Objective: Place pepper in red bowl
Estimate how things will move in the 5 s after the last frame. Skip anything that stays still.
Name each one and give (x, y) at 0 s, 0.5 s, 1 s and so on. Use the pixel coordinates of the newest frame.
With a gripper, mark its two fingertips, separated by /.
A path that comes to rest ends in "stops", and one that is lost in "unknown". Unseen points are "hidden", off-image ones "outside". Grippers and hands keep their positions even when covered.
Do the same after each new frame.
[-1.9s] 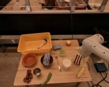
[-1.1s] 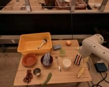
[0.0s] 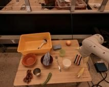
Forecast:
robot's right gripper: (83, 62)/(75, 50) (83, 62)/(75, 50) (82, 62)/(74, 51) (73, 65)/(63, 55) (62, 72)/(51, 64) (61, 77)/(48, 73) (61, 77)/(48, 73) (57, 74)/(45, 72) (57, 75)/(45, 73) (55, 77)/(43, 75) (53, 79)/(41, 76)

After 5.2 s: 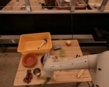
green chili pepper: (47, 79) (47, 79) (47, 80) (47, 80) (48, 80) (48, 80) (49, 80) (50, 76) (48, 68) (42, 61) (32, 58)
robot's right gripper: (53, 79)/(41, 77) (52, 78)/(43, 77) (52, 78)/(43, 76) (52, 78)/(43, 76) (50, 78)/(46, 77) (48, 77)/(47, 77) (48, 77)/(48, 77) (51, 73)/(51, 73) (51, 66)/(51, 66) (44, 57)/(43, 57) (34, 55)/(34, 55)

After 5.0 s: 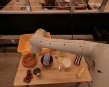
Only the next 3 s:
green chili pepper: (32, 58) (29, 58) (30, 57) (29, 56) (29, 57) stops
robot's right gripper: (34, 55)/(34, 55) (31, 56)/(31, 55) (32, 55)/(31, 54) (32, 54)/(31, 54) (31, 55)/(30, 55) (32, 57)/(27, 54) (34, 59)/(26, 53)

